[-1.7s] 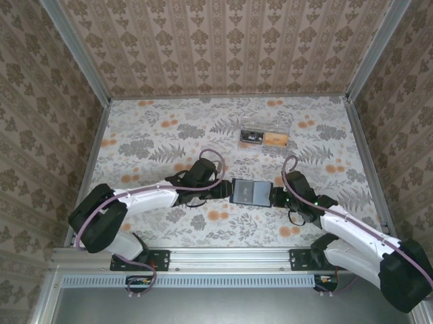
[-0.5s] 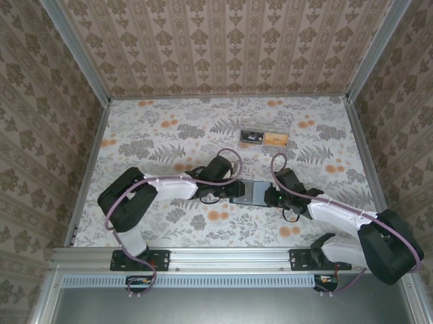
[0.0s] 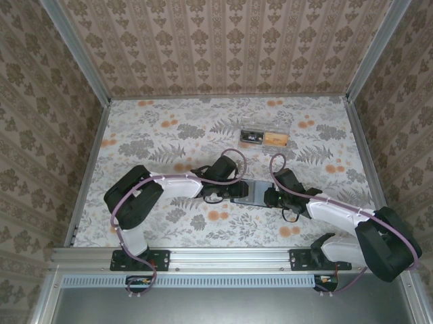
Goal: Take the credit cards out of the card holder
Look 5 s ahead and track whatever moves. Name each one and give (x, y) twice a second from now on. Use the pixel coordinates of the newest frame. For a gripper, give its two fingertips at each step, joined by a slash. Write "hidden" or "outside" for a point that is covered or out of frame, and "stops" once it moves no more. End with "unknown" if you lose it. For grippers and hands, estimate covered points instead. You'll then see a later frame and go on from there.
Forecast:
robot's left gripper: (239, 193)/(246, 193) (235, 193)/(243, 193) (236, 194)/(245, 194) (239, 195)/(249, 194) (248, 191)/(259, 191) (261, 189)/(272, 189) (241, 183)/(245, 183) (233, 189)/(233, 189) (233, 193)/(233, 193) stops
robot's right gripper: (266, 197)/(269, 198) (267, 195)/(272, 196) (268, 201)/(273, 202) (267, 201)/(272, 202) (267, 200)/(272, 201) (270, 199)/(275, 201) (266, 196)/(270, 197) (252, 191)/(255, 192) (251, 193)/(254, 194) (253, 192)/(254, 192) (260, 193)/(261, 193)

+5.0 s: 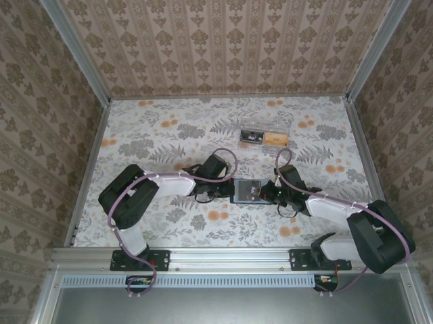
black VIP card: (253, 190) (253, 191) (254, 191) (252, 190) (258, 188) (266, 182) (270, 172) (264, 161) (256, 148) (250, 138) (249, 135)
robot's left gripper: (233, 193)/(233, 193) (241, 186)/(242, 186) (243, 191)/(243, 191) (243, 191)/(243, 191) (243, 191)/(243, 191) (243, 191)/(243, 191) (231, 178)/(240, 179) (188, 176)/(208, 177) (177, 181)/(197, 182) (174, 183)/(195, 184) (171, 183)/(193, 183)
robot's right gripper: (260, 193)/(261, 193) (261, 194)/(261, 194) (260, 193)/(263, 194) (256, 190)/(258, 191) (262, 189)/(263, 189) (274, 187)/(275, 187) (276, 174)/(276, 174) (260, 151)/(261, 151) (251, 143)/(251, 143) (256, 131)/(256, 131) (253, 134)/(253, 133)

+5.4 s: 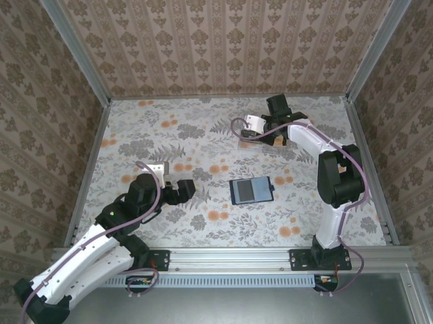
robot's left gripper: (170, 183)/(192, 182) (170, 183)/(191, 182) (171, 183)/(192, 182) (171, 183)/(192, 181) (173, 183)/(194, 182) (190, 188)/(207, 186) (214, 193)/(229, 191) (229, 192)/(242, 190) (233, 192)/(245, 189) (234, 192)/(246, 190) (239, 191)/(252, 189)
robot's right gripper: (257, 134)/(257, 133) (255, 132)/(255, 131) (254, 132)/(254, 132) (255, 135)/(256, 131) (255, 131)/(258, 126) (259, 137)/(264, 136) (269, 190)/(274, 191) (263, 196)/(268, 197) stops

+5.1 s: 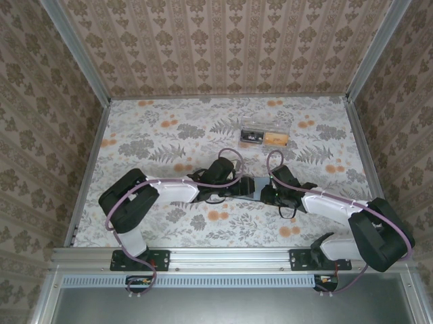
black VIP card: (246, 187) (259, 188) (262, 188) (262, 188) (259, 186) (255, 185) (250, 184) (245, 183) (243, 183) stops
robot's left gripper: (241, 190)/(253, 188) (256, 186)/(268, 186) (245, 190)/(258, 189) (232, 189)/(244, 187) (232, 193)/(244, 191) (234, 194)/(246, 192) (235, 193)/(246, 192) (233, 192)/(244, 191) (223, 186)/(235, 184) (229, 186)/(239, 184) (234, 183)/(244, 182)
robot's right gripper: (263, 196)/(268, 197) (269, 193)/(274, 194) (270, 194)/(276, 196) (266, 193)/(273, 195) (262, 192)/(268, 193) (256, 187)/(262, 189) (250, 180)/(255, 183) (245, 177)/(251, 180) (244, 178)/(250, 180) (255, 182)/(258, 183) (262, 185)/(265, 186)

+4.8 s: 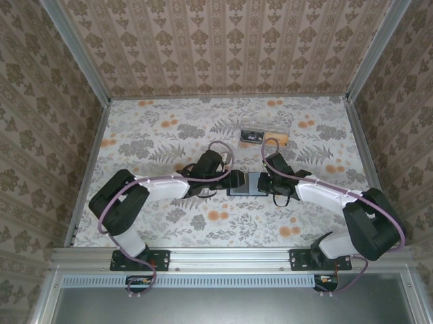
black VIP card: (242, 183) (242, 183) (241, 183) (240, 184) (240, 184) (240, 184) (242, 183) (245, 181) (256, 183) stops
robot's left gripper: (233, 181)/(244, 180) (233, 185)/(243, 184) (233, 186)/(243, 185) (231, 187)/(242, 186) (229, 188)/(239, 187) (230, 189)/(241, 188) (234, 187)/(245, 187) (248, 182)/(259, 183) (249, 182)/(259, 183) (246, 180)/(255, 180) (246, 184)/(254, 183)
robot's right gripper: (261, 184)/(264, 185) (263, 186)/(266, 187) (266, 189)/(270, 189) (265, 189)/(268, 190) (264, 189)/(267, 190) (264, 189)/(267, 190) (264, 189)/(267, 190) (264, 189)/(267, 190) (268, 189)/(272, 189) (267, 183)/(269, 183) (263, 185)/(265, 186)

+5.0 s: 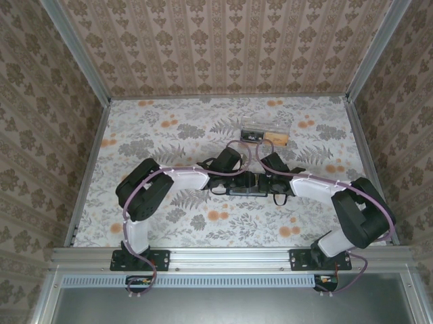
black VIP card: (256, 183) (255, 182) (254, 182) (253, 182) (250, 181) (247, 181) (241, 181) (235, 181) (227, 165) (238, 149) (253, 141)
robot's left gripper: (246, 184)/(254, 183) (247, 184)/(251, 184) (246, 184)/(248, 184) (246, 184)/(249, 184) (246, 184)/(247, 184) (243, 184)/(243, 184) (237, 185)/(238, 185) (230, 185)/(231, 184) (222, 169)/(222, 169) (227, 149)/(227, 149) (237, 145)/(237, 145)
robot's right gripper: (263, 185)/(265, 186) (262, 185)/(263, 185) (261, 184)/(263, 184) (260, 183)/(262, 183) (260, 183)/(262, 183) (260, 183)/(262, 183) (260, 183)/(262, 183) (260, 183)/(262, 183) (262, 170)/(269, 171) (279, 172)/(300, 174) (285, 176)/(307, 179)

